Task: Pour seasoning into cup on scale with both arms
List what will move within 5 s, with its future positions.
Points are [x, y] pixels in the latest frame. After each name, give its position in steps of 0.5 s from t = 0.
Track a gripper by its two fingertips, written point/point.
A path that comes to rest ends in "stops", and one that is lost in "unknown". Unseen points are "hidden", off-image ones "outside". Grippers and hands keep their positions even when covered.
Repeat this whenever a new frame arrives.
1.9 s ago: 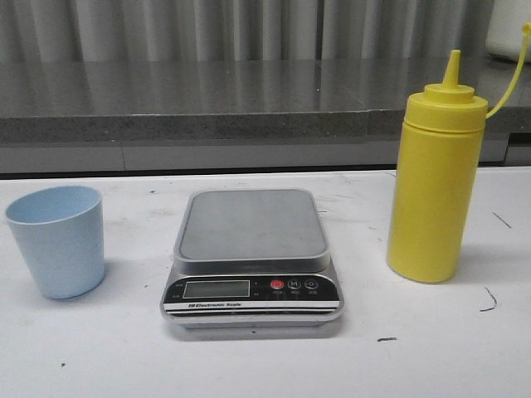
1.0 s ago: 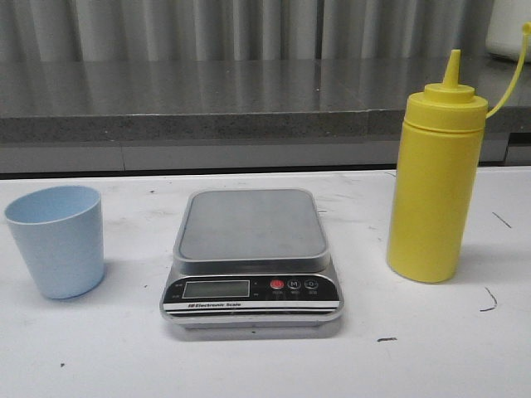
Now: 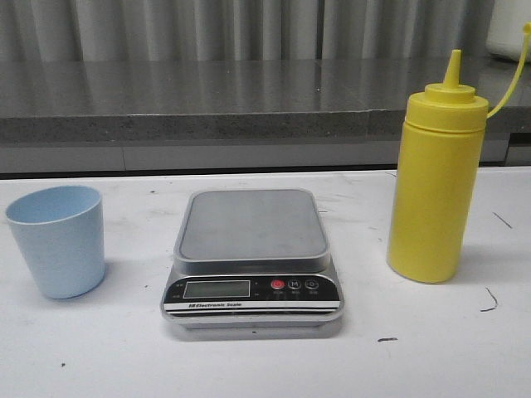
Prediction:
light blue cup: [58, 240] [58, 240] [58, 240] [58, 240] [58, 240] [58, 240] [86, 161] [205, 110] [253, 158] [250, 168] [244, 175]
robot's left gripper: outside outside outside outside outside/[42, 213] [17, 222]/[36, 222] [22, 174]/[25, 174] [162, 93]/[165, 93] [216, 138]/[218, 138] [211, 145]/[213, 146] [202, 151]/[223, 154]

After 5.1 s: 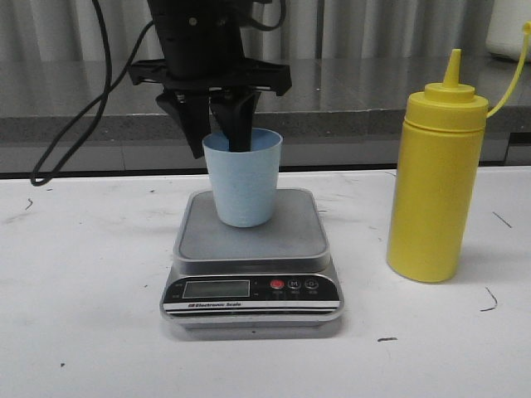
robot's left gripper: [198, 146]/[226, 149] [139, 17]/[175, 17] outside outside stops
robot's right gripper: outside outside outside outside outside outside [527, 122]/outside [451, 158]/[518, 149] [411, 177]/[473, 168] [396, 208]/[455, 200] [396, 209]/[441, 203]

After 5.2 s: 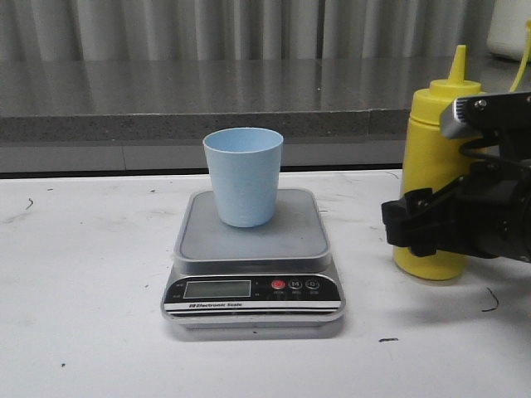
yellow squeeze bottle: [441, 176] [436, 116] [431, 56] [417, 26] [392, 39] [377, 47] [377, 47] [402, 31] [452, 17] [472, 52] [493, 88]
robot's right gripper: [398, 205]/[444, 199] [416, 120]/[466, 113] [434, 41]/[472, 16] [406, 96]/[415, 53] [409, 84]/[399, 38] [408, 75]/[396, 29] [414, 66]/[391, 24] [405, 65]/[399, 17] outside [480, 66]/outside [466, 122]/[511, 114]

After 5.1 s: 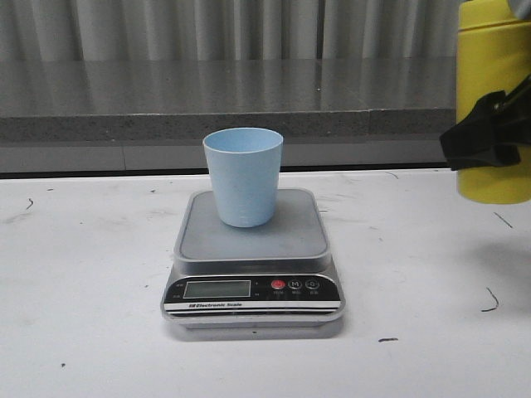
yellow squeeze bottle: [498, 95] [471, 128] [463, 147] [461, 156] stops
robot's right gripper: [456, 136]/[498, 128] [425, 169]/[462, 158] [423, 178]/[461, 169] [419, 183]/[465, 172] [453, 202]/[508, 194] [517, 220]/outside outside outside stops

